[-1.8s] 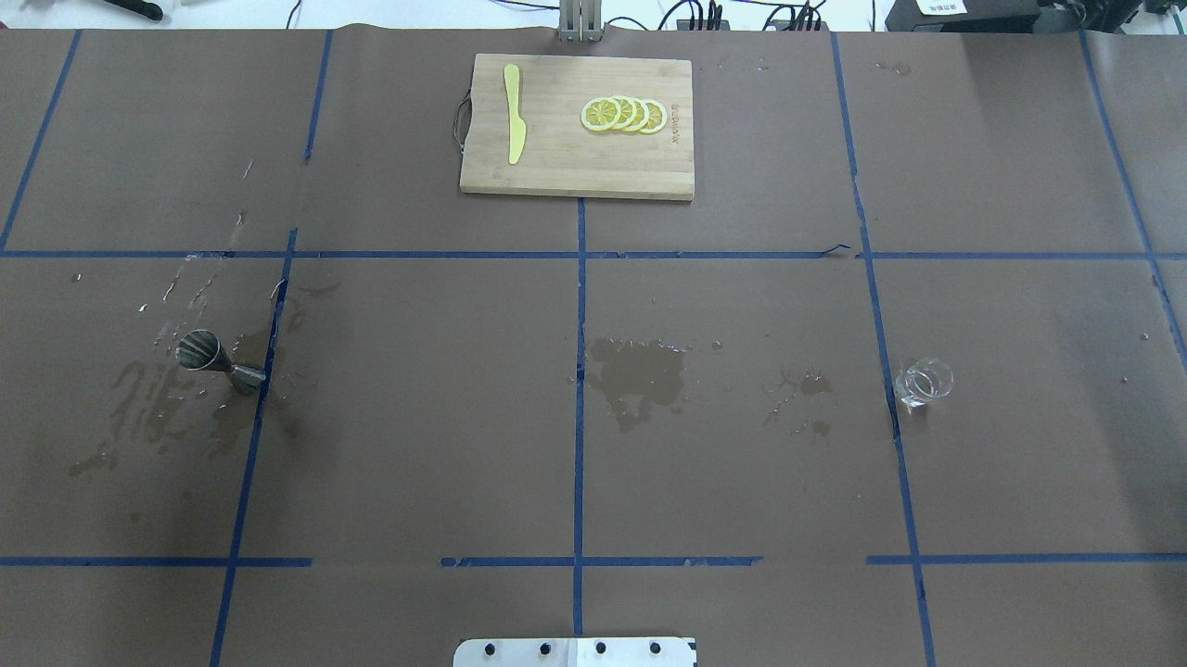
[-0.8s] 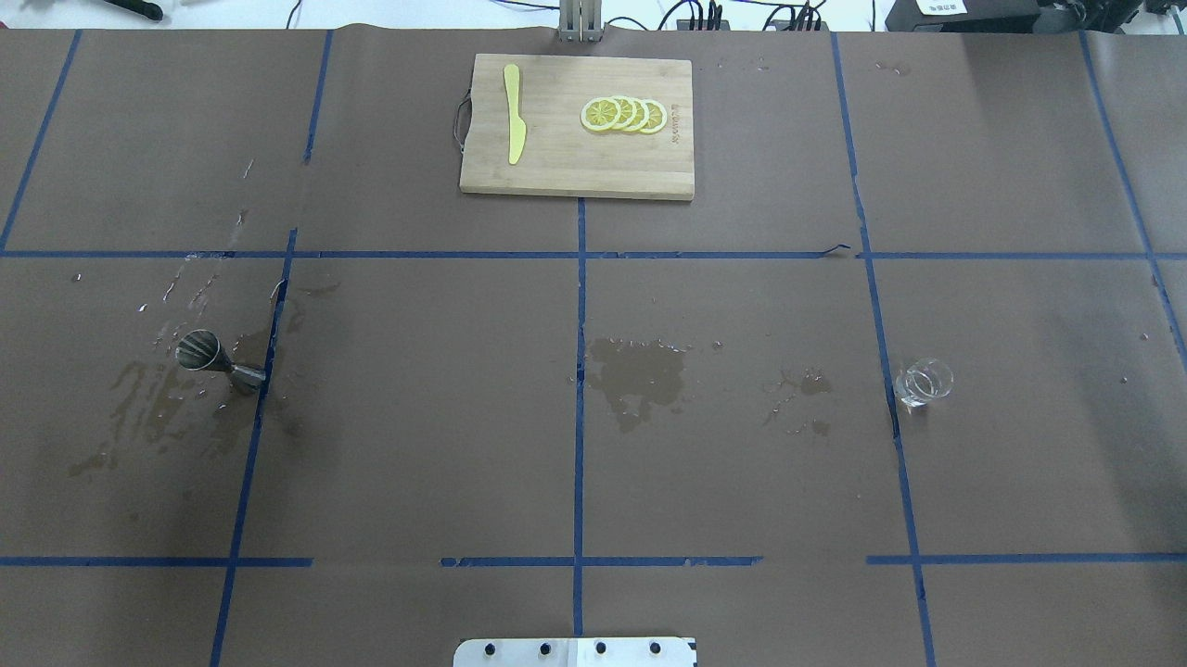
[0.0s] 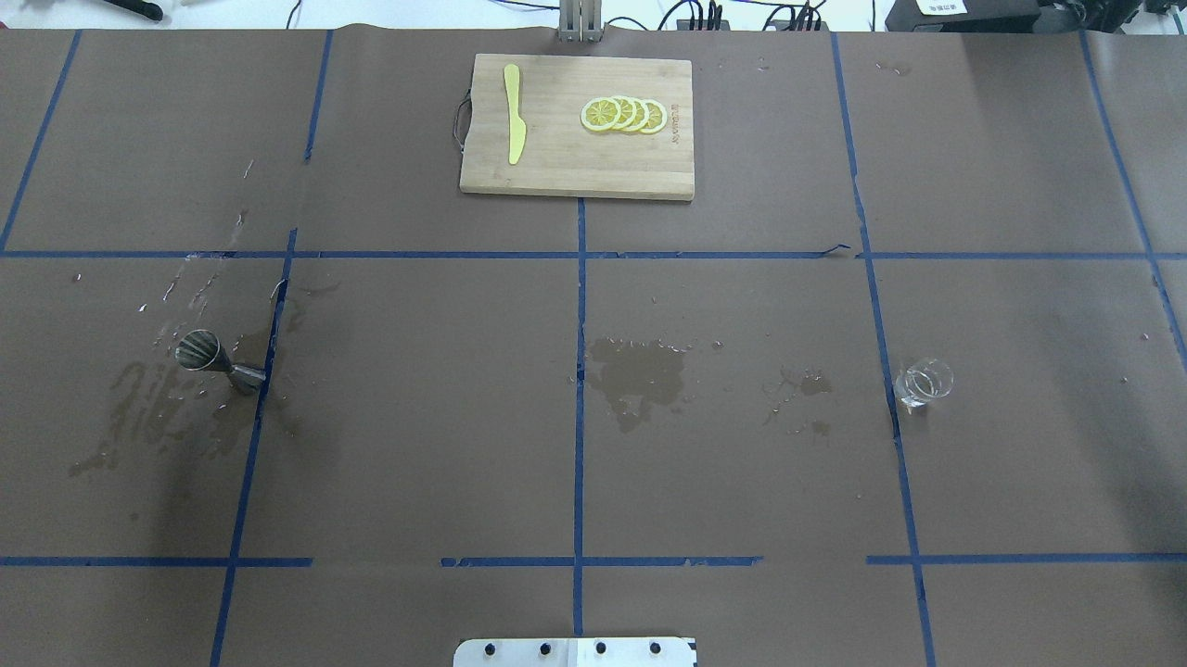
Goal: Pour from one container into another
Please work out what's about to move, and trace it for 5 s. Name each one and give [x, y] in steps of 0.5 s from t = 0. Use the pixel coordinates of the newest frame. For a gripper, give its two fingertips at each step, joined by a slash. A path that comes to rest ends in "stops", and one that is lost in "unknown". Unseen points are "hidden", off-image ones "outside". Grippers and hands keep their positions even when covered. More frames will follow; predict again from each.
robot's left gripper: outside outside outside outside/[23, 199] [93, 228]/[147, 253] [169, 295]/[230, 312] [158, 315]/[224, 328] [166, 340]/[232, 352] [183, 354]/[248, 366] [196, 360]/[260, 371] [218, 355]/[248, 360]

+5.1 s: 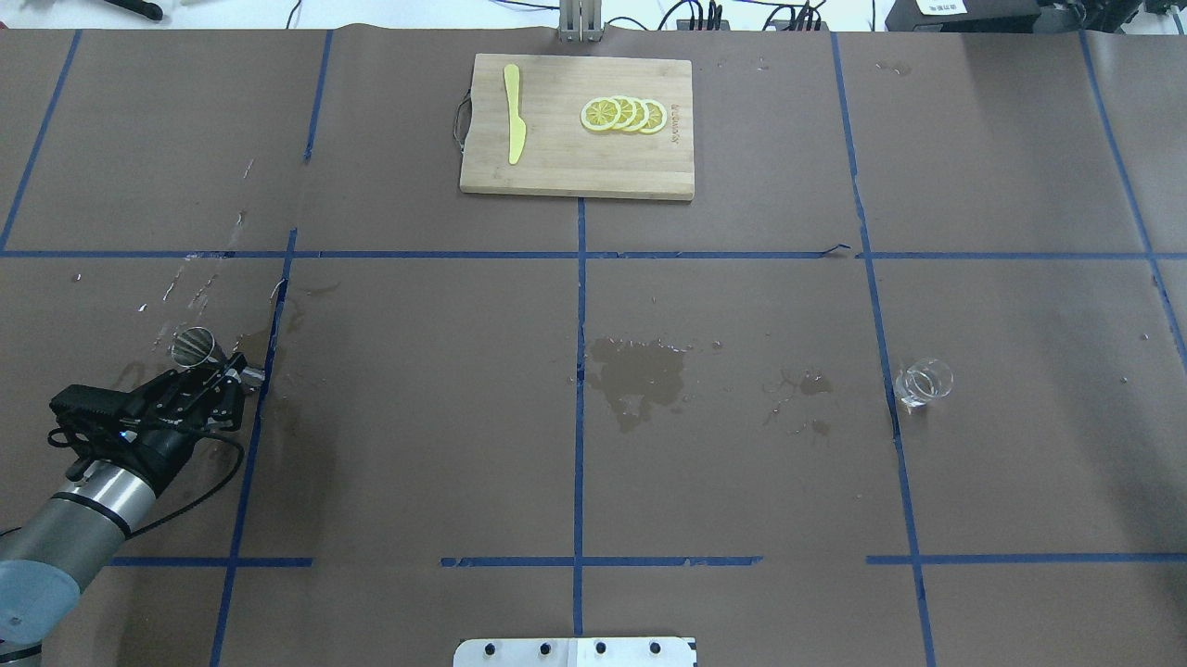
steel jigger: [217, 359] [215, 358] [210, 350] [206, 343] [242, 337] [282, 330] [343, 318] [438, 297] [533, 276] [599, 261] [599, 261]
robot's left gripper: [219, 354]/[246, 358] [218, 350]/[240, 353] [219, 347]/[234, 349] [218, 340]/[233, 343] [252, 356]/[264, 365] [294, 352]/[303, 366] [376, 315]/[380, 332] [502, 278]/[505, 295] [576, 271]/[578, 289] [598, 276]/[600, 293] [598, 276]/[600, 293]
robot's right gripper: outside outside outside outside outside outside outside outside outside outside [1157, 183]/outside

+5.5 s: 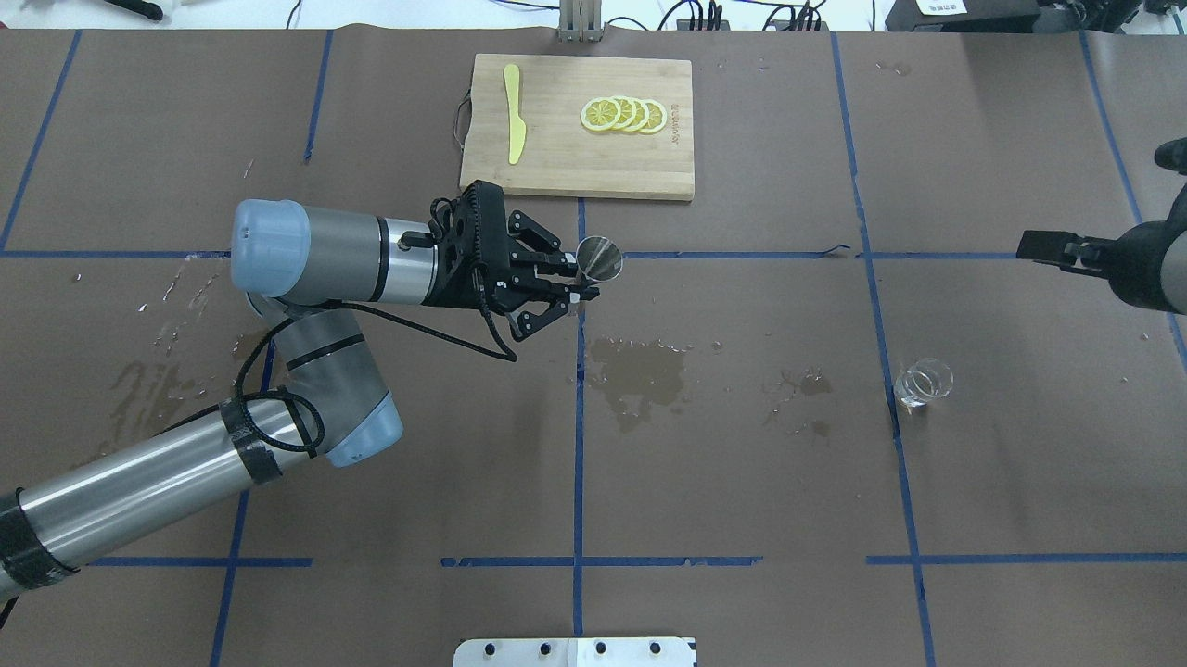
robot's right gripper: [1019, 250]/[1100, 269] [950, 299]/[1026, 320] [930, 322]/[1004, 340] [917, 339]/[991, 353] [899, 347]/[972, 358] [898, 359]/[970, 368] [895, 365]/[968, 373] [889, 366]/[961, 373] [882, 365]/[954, 372] stops

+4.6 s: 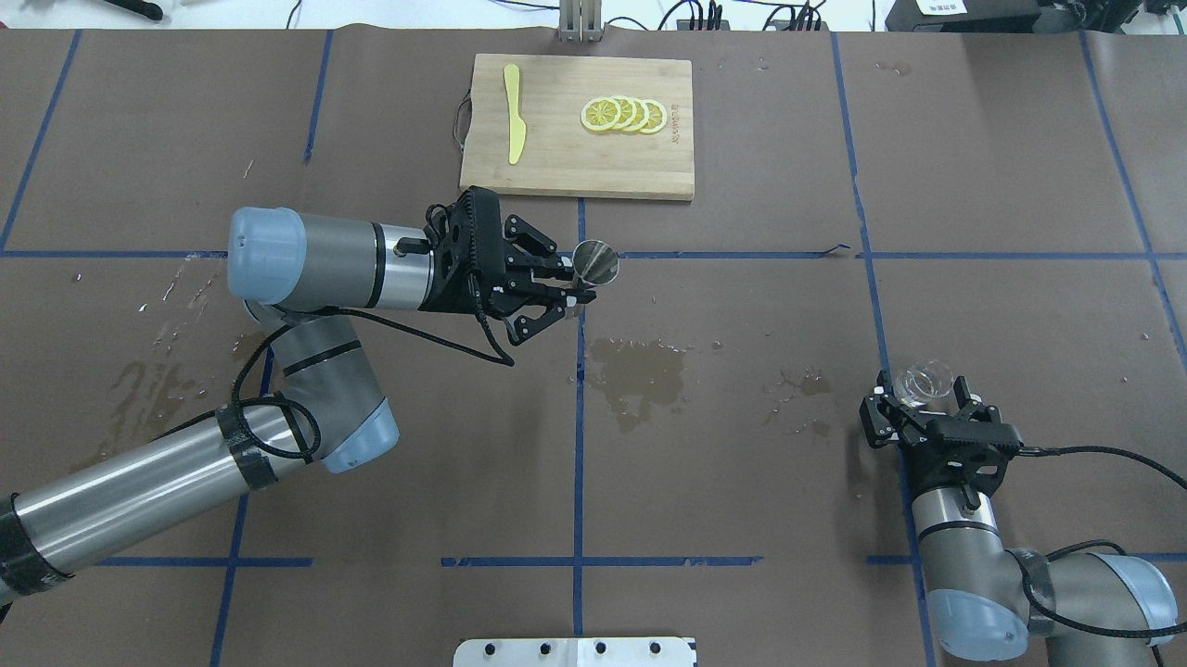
small clear glass cup: [924, 384] [924, 384] [924, 384] [917, 375] [908, 365] [891, 337] [850, 300] [785, 276] [720, 252] [672, 237] [662, 241]
robot's right gripper: [883, 370]/[955, 376] [893, 367]/[941, 372] [898, 367]/[937, 371] [896, 363]/[935, 366] [877, 350]/[917, 352] [868, 320]/[911, 318] [812, 273]/[857, 264] [732, 244]/[778, 232] [671, 229]/[718, 213] [651, 232]/[696, 214] [648, 239]/[690, 219]

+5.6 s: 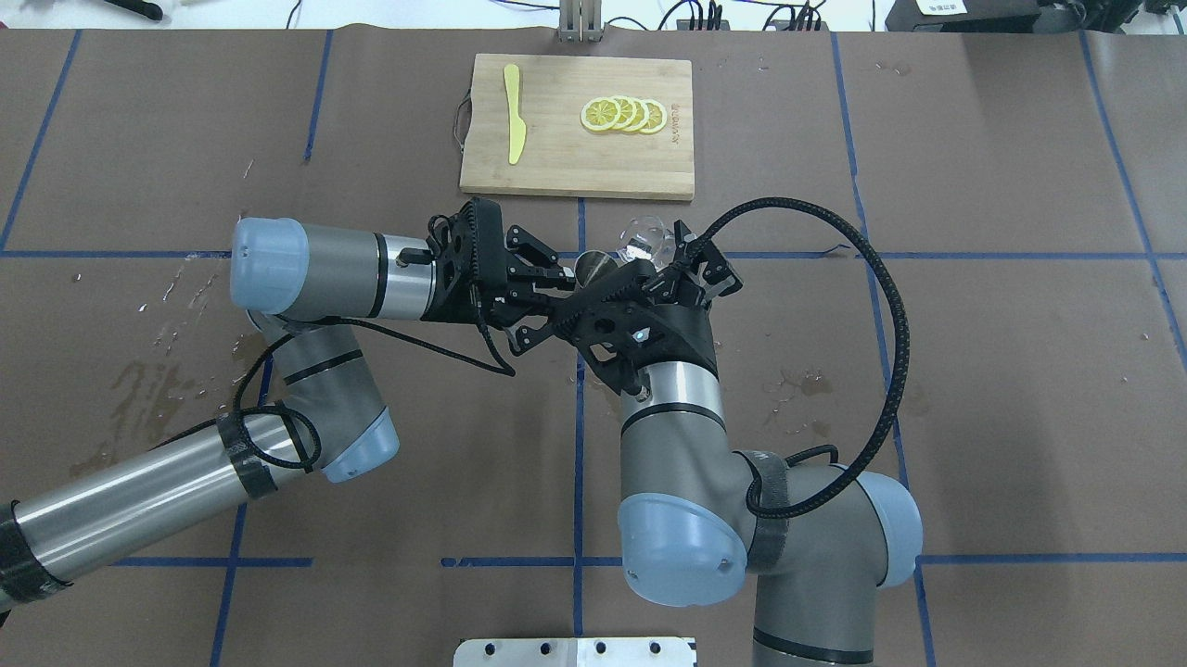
small clear glass cup: [649, 246] [644, 245] [641, 244] [638, 240] [637, 238] [637, 237] [641, 234] [642, 232] [639, 228] [634, 224] [628, 217]
robot's right gripper: [636, 244]/[676, 220] [634, 244]/[671, 217] [642, 240]/[671, 208] [643, 239]/[669, 205] [645, 237]/[668, 201] [645, 234]/[665, 197] [651, 231]/[669, 194] [653, 229]/[669, 191] [653, 229]/[669, 190] [641, 219]/[664, 181] [620, 213]/[656, 179]

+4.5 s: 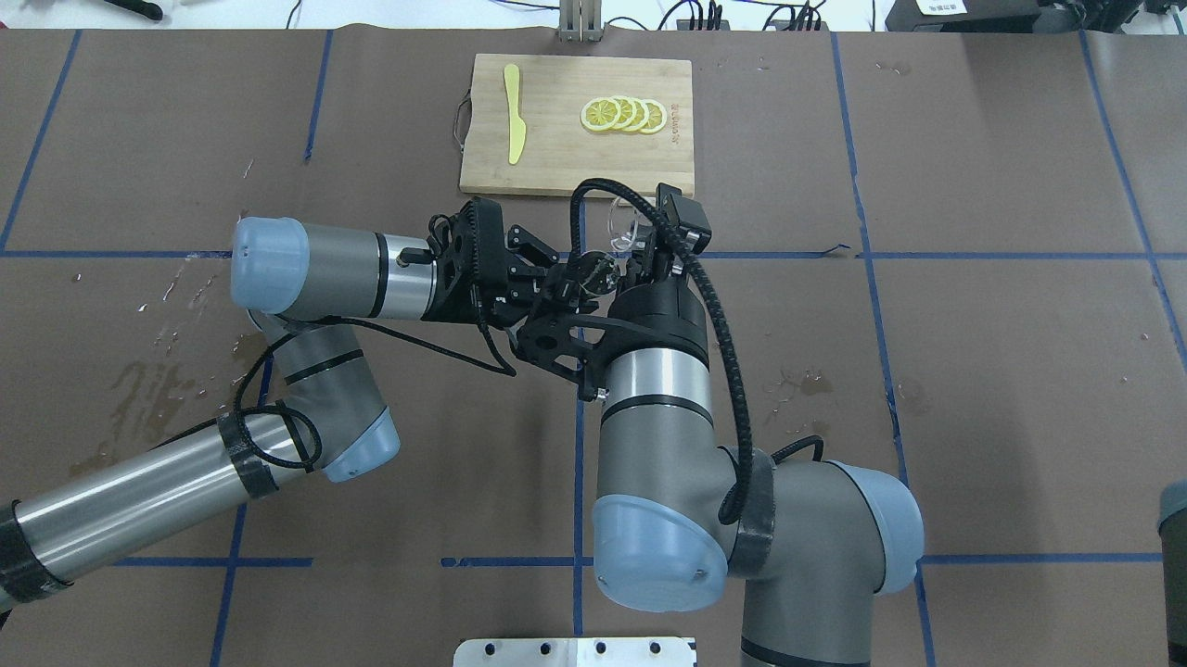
steel jigger: [595, 274] hidden [591, 269] [563, 274] [504, 268] [420, 267] [325, 275] [222, 322] [155, 323] [152, 341] [171, 354]
small clear glass cup: [634, 224] [628, 218] [633, 211] [660, 203] [673, 197] [687, 186] stops
robot's left gripper: [596, 290]/[599, 308] [595, 290]/[598, 307] [595, 288]/[598, 305] [572, 284]/[574, 301] [523, 274]/[525, 291] [437, 271]/[439, 288] [352, 279]/[353, 295] [252, 322]/[252, 340] [175, 318]/[178, 334] [182, 335]/[186, 350] [201, 364]/[206, 377]
robot's right gripper: [641, 219]/[664, 182] [620, 213]/[656, 179] [624, 212]/[667, 183] [644, 205]/[689, 177] [653, 199]/[700, 175] [665, 186]/[712, 163] stops

